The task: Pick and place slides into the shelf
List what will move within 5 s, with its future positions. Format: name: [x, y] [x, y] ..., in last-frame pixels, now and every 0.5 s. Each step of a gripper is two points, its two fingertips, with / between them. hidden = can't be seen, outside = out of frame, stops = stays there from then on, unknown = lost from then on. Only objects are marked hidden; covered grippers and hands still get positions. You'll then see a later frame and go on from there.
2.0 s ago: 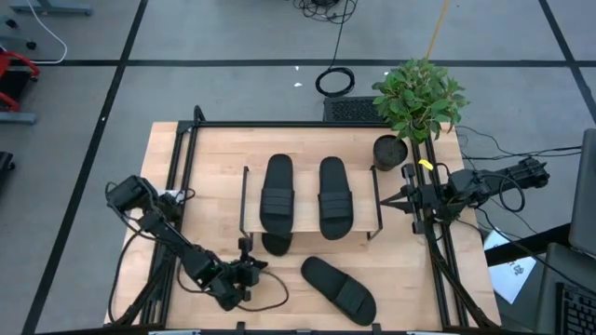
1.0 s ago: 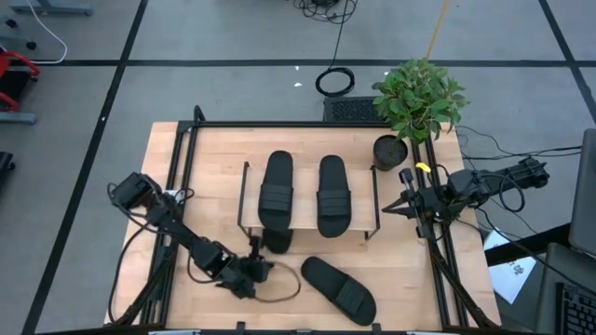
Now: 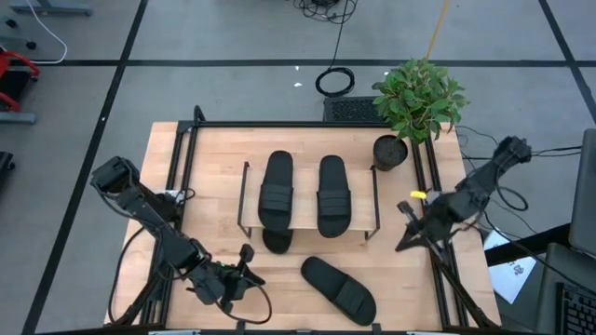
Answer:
robot's left gripper: [265, 283]/[265, 283] [272, 278]/[272, 278] [288, 288]/[288, 288] [300, 282]/[300, 282] [301, 278]/[301, 278] [301, 278]/[301, 278] [300, 279]/[300, 279] [296, 283]/[296, 283] [301, 273]/[301, 274] [306, 269]/[306, 269] [309, 261]/[309, 261]
robot's right gripper: [398, 250]/[398, 250] [407, 280]/[407, 280] [393, 288]/[393, 288] [384, 294]/[384, 294] [372, 295]/[372, 295] [365, 302]/[365, 302] [366, 314]/[366, 314] [367, 299]/[367, 299] [376, 296]/[376, 296] [375, 300]/[375, 300] [367, 308]/[367, 308]

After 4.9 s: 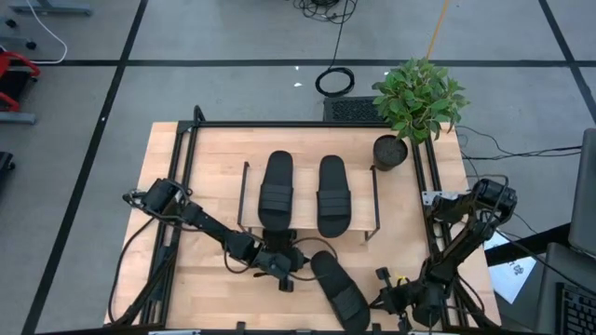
black slide sandal: [341, 291] [339, 291] [332, 287] [331, 285] [330, 285] [326, 281] [331, 276] [335, 272] stops
robot's left gripper: [309, 261]/[309, 261] [309, 261]/[309, 261] [309, 261]/[309, 261] [314, 256]/[314, 256] [312, 264]/[312, 264] [304, 297]/[304, 297] [311, 281]/[311, 281] [319, 264]/[319, 264] [314, 283]/[314, 283] [317, 295]/[317, 295] [318, 291]/[318, 291]
robot's right gripper: [368, 307]/[368, 307] [362, 306]/[362, 306] [350, 305]/[350, 305] [345, 305]/[345, 305] [346, 306]/[346, 306] [343, 300]/[343, 300] [347, 308]/[347, 308] [350, 310]/[350, 310] [345, 304]/[345, 304] [342, 299]/[342, 299] [345, 297]/[345, 297]

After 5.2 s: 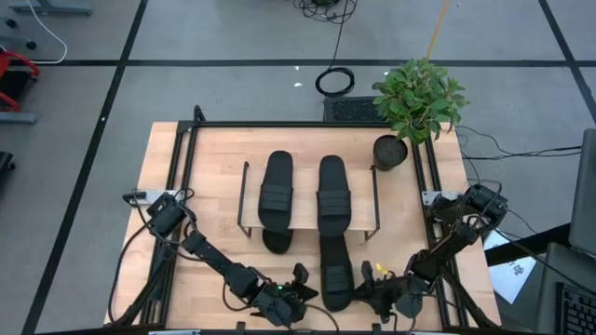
black slide sandal: [336, 269] [335, 267] [332, 259] [333, 248] [333, 248] [333, 248] [333, 248] [333, 240] [333, 233] [334, 225] [334, 218]
robot's left gripper: [318, 294]/[318, 294] [327, 301]/[327, 301] [332, 288]/[332, 288] [332, 273]/[332, 273] [320, 301]/[320, 301] [310, 286]/[310, 286] [307, 285]/[307, 285] [306, 284]/[306, 284] [304, 287]/[304, 287] [300, 293]/[300, 293] [295, 286]/[295, 286]
robot's right gripper: [347, 297]/[347, 297] [344, 292]/[344, 292] [339, 283]/[339, 283] [338, 278]/[338, 278] [342, 301]/[342, 301] [328, 298]/[328, 298] [326, 293]/[326, 293] [325, 287]/[325, 287] [326, 271]/[326, 271] [328, 262]/[328, 262] [330, 255]/[330, 255]

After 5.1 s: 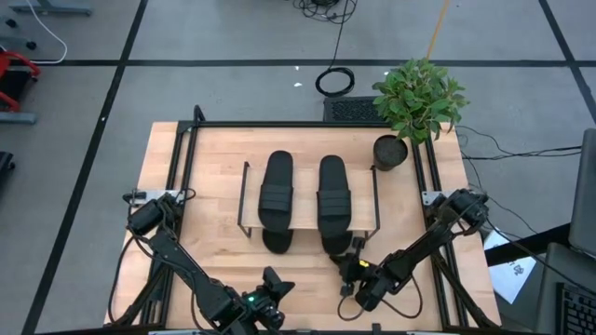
robot's left gripper: [294, 284]/[294, 284] [284, 293]/[284, 293] [292, 248]/[292, 248] [242, 200]/[242, 200] [240, 207]/[240, 207] [225, 186]/[225, 186] [230, 201]/[230, 201] stops
robot's right gripper: [330, 256]/[330, 256] [336, 299]/[336, 299] [327, 246]/[327, 246] [359, 229]/[359, 229] [372, 224]/[372, 224] [367, 216]/[367, 216] [381, 216]/[381, 216] [383, 220]/[383, 220] stops

